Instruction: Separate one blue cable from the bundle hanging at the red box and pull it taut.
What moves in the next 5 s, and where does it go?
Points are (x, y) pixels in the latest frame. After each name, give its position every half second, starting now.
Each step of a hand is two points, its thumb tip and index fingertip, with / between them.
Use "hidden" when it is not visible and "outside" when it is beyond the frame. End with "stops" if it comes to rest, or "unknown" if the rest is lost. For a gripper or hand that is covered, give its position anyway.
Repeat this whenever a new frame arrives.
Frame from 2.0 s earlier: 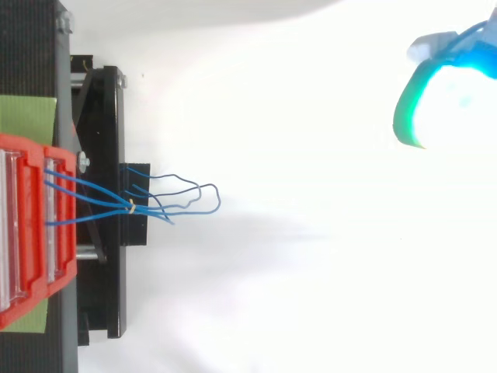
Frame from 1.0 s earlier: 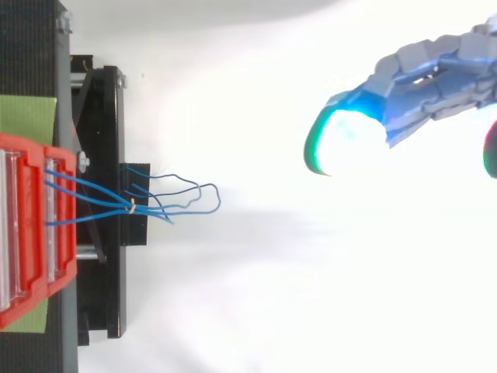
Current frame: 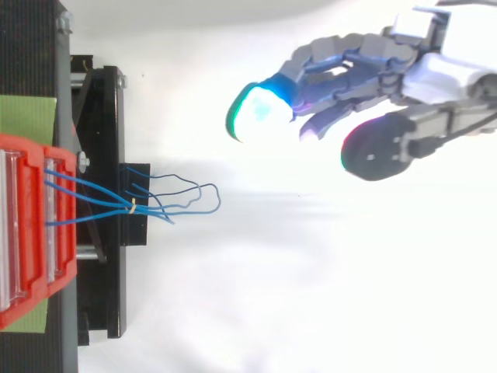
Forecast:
blue cable: (140, 204) (140, 204) (140, 204) (143, 191) (143, 199) (147, 211) (151, 213) (161, 200) (177, 184) (182, 193) (182, 198)
blue cable: (137, 206) (137, 206) (137, 206) (140, 201) (140, 212) (142, 220) (146, 221) (155, 210) (171, 187) (175, 195) (175, 203)
blue cable: (123, 211) (123, 211) (123, 211) (127, 212) (128, 214) (131, 219) (134, 221) (142, 212) (155, 191) (159, 198) (160, 209)
five-fingered robot hand: (345, 157)/(245, 136) (298, 164)/(212, 138) (251, 171)/(179, 140) (194, 221)/(141, 182) (186, 285)/(128, 231) (177, 278)/(142, 241) (172, 270)/(146, 239) (185, 253)/(160, 223) (196, 217)/(182, 198) (194, 218)/(184, 216) (193, 232)/(183, 226)

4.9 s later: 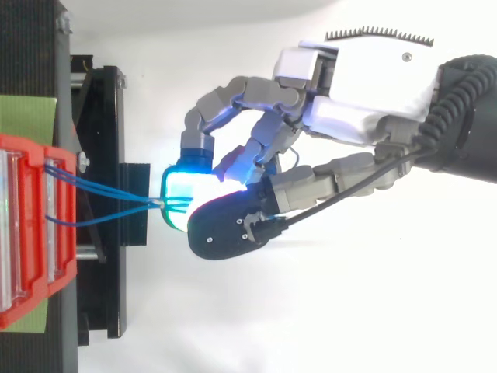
blue cable: (181, 197) (185, 201) (184, 200) (185, 200) (180, 195) (176, 184) (182, 189) (184, 190) (185, 188) (188, 187) (187, 184)
blue cable: (174, 201) (179, 209) (179, 209) (179, 211) (175, 204) (171, 192) (177, 204) (179, 207) (180, 207) stops
blue cable: (158, 206) (165, 222) (165, 223) (165, 224) (161, 222) (158, 213) (164, 216) (165, 218) (167, 218) (170, 230) (170, 232)
five-fingered robot hand: (190, 226)/(181, 225) (200, 253)/(195, 230) (190, 232)/(196, 229) (198, 244)/(196, 229) (198, 235)/(191, 224) (188, 216)/(175, 212) (200, 243)/(192, 223) (200, 234)/(198, 226) (200, 240)/(198, 226) (218, 272)/(205, 226) (197, 222)/(204, 227)

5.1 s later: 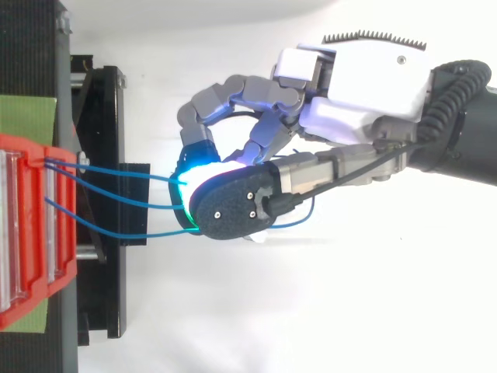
blue cable: (187, 183) (189, 189) (189, 190) (188, 190) (187, 190) (187, 190) (190, 194) (192, 194) (192, 199) stops
blue cable: (182, 207) (181, 219) (181, 220) (180, 224) (179, 228) (179, 230) (179, 230) (172, 228) (164, 232) stops
blue cable: (170, 232) (169, 234) (169, 235) (168, 237) (167, 238) (167, 239) (167, 239) (158, 234) (149, 232) stops
five-fingered robot hand: (193, 214)/(204, 228) (201, 244)/(203, 228) (200, 248)/(202, 229) (197, 236)/(203, 229) (195, 225)/(204, 229) (194, 221)/(204, 229) (197, 221)/(203, 228) (199, 223)/(206, 228) (199, 232)/(209, 228) stops

